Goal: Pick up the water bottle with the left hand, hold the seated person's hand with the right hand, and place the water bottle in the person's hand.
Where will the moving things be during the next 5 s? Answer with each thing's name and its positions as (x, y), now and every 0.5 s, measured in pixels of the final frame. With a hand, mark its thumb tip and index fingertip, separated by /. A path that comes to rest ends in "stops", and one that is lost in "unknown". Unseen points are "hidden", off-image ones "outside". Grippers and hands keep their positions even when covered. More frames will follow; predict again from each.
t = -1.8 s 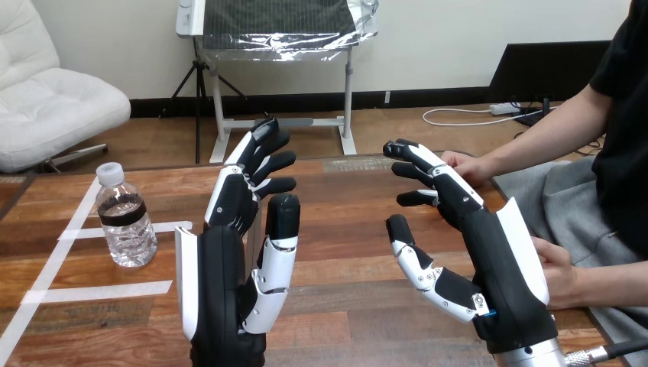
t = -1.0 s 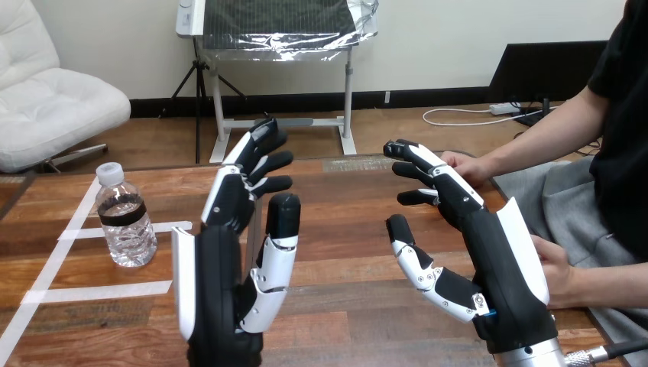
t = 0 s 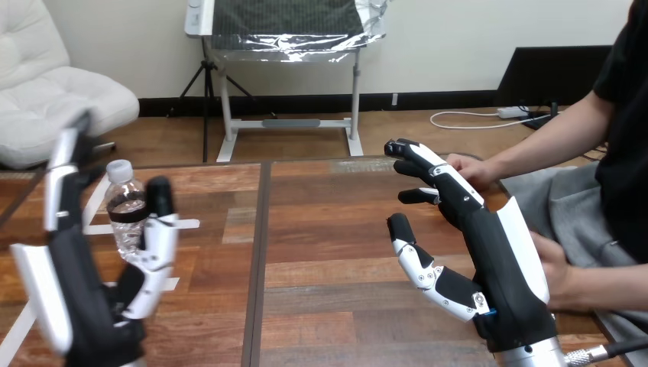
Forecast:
left robot hand: (159, 181)/(87, 115) (160, 183)/(50, 118) (159, 183)/(24, 123) (162, 184)/(45, 134) (171, 189)/(63, 144) (179, 191)/(77, 150) (184, 190)/(88, 151) (190, 188)/(99, 151) (190, 187)/(101, 151) (187, 186)/(98, 152) (189, 191)/(107, 155)
right robot hand: (395, 218)/(387, 148) (394, 217)/(386, 148) (394, 216)/(385, 148) (393, 213)/(384, 144) (394, 209)/(384, 142) stops

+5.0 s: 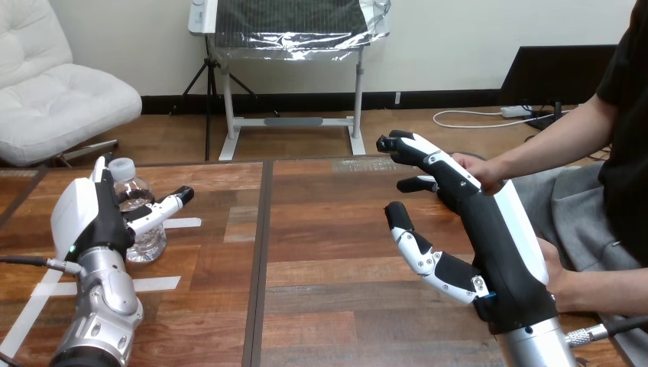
clear plastic water bottle: (136, 213) (137, 212) (138, 211) (139, 211) (139, 211) (141, 210) (143, 210) (143, 210) (145, 210) (150, 213) (160, 219)
left robot hand: (189, 191)/(107, 155) (188, 189)/(108, 157) (188, 196)/(109, 159) (186, 204)/(110, 160) (184, 207)/(112, 161) (185, 207)/(115, 161) (185, 209)/(119, 164) (184, 210)/(122, 167) (184, 214)/(127, 171) (183, 220)/(133, 176) (186, 224)/(143, 181)
right robot hand: (392, 207)/(379, 144) (395, 206)/(382, 144) (402, 204)/(388, 145) (407, 202)/(392, 145) (405, 203)/(391, 147) (404, 203)/(388, 150) (404, 203)/(387, 153) (405, 203)/(388, 153) (405, 202)/(388, 153) (408, 201)/(392, 152) (413, 199)/(397, 150)

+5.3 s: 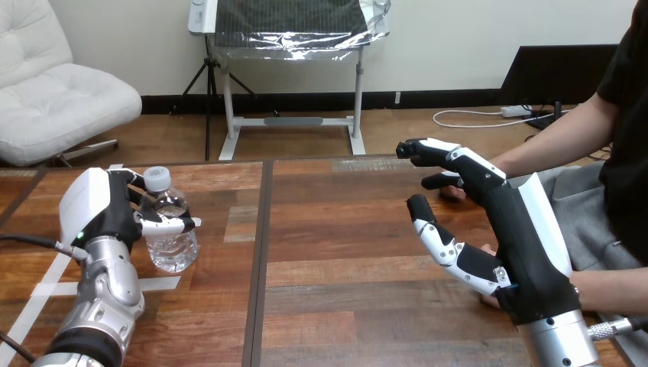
clear plastic water bottle: (167, 221) (169, 221) (170, 222) (172, 223) (183, 226) (194, 229) (201, 229) (208, 225) (220, 222) (236, 217) (253, 212)
left robot hand: (191, 223)/(149, 182) (194, 223)/(152, 183) (196, 223)/(153, 185) (197, 225)/(155, 187) (207, 228)/(165, 190) (217, 231)/(175, 192) (225, 232)/(181, 193) (231, 230)/(189, 189) (244, 229)/(202, 183) (261, 225)/(218, 177) (277, 222)/(233, 170)
right robot hand: (414, 199)/(399, 150) (415, 201)/(399, 153) (415, 201)/(398, 155) (414, 202)/(398, 156) (414, 203)/(398, 156) (414, 203)/(399, 155) (413, 203)/(399, 155) (412, 203)/(399, 155) (410, 206)/(400, 154) (413, 208)/(406, 153) (416, 210)/(413, 152)

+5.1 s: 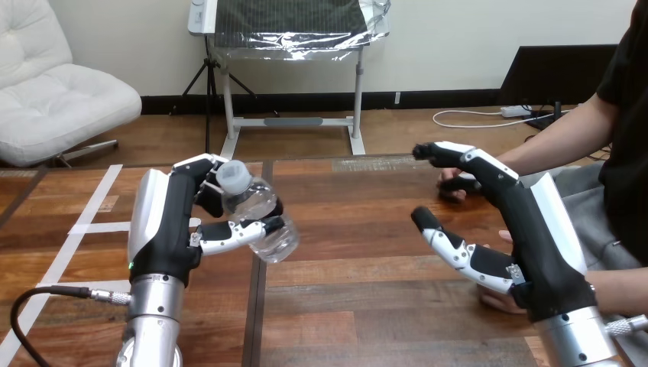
clear plastic water bottle: (256, 211) (268, 203) (280, 196) (287, 193) (288, 198) (289, 202) (287, 202) (282, 199) stops
left robot hand: (280, 221)/(236, 168) (294, 215)/(250, 159) (307, 209)/(264, 150) (315, 207)/(273, 147) (316, 211)/(275, 151) (317, 215)/(276, 155) (314, 215)/(274, 155) (310, 212)/(269, 153) stops
right robot hand: (416, 211)/(414, 152) (439, 239)/(434, 162) (462, 266)/(453, 172) (489, 287)/(476, 183) (520, 296)/(506, 196) (552, 305)/(535, 209) (566, 323)/(548, 230) (579, 334)/(559, 245) (588, 340)/(564, 256) (593, 342)/(569, 262) (598, 340)/(576, 265)

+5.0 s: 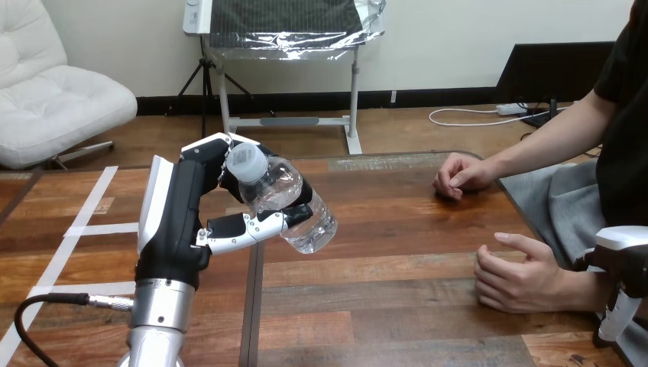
right robot hand: (598, 340)/(576, 265) (597, 337)/(574, 266) (594, 335)/(573, 267) (591, 329)/(572, 267) (588, 322)/(572, 269) (587, 317)/(571, 266) (586, 314)/(571, 264) stops
human hand (person's left) on the right: (496, 235)/(481, 247) (496, 236)/(481, 247) (496, 236)/(482, 247) (495, 237)/(481, 248) (494, 239)/(481, 249) (492, 236)/(479, 247) (490, 232)/(479, 243) (487, 233)/(477, 243) (485, 234)/(476, 244) stops

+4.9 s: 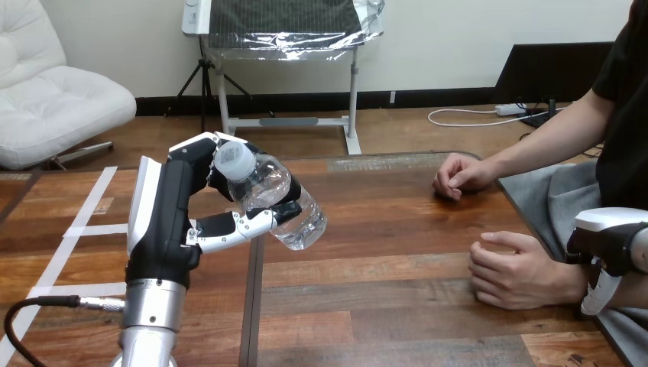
right robot hand: (584, 312)/(568, 264) (581, 311)/(567, 262) (576, 309)/(563, 260) (568, 307)/(559, 257) (564, 305)/(556, 255) (563, 303)/(555, 254) (562, 301)/(554, 252) (560, 300)/(553, 251) (558, 298)/(550, 248) stops
human hand (person's left) on the right: (483, 236)/(474, 245) (482, 236)/(473, 245) (478, 237)/(471, 246) (474, 238)/(468, 246) (471, 237)/(466, 245) (470, 234)/(465, 243) (470, 232)/(465, 241) (470, 229)/(465, 238) stops

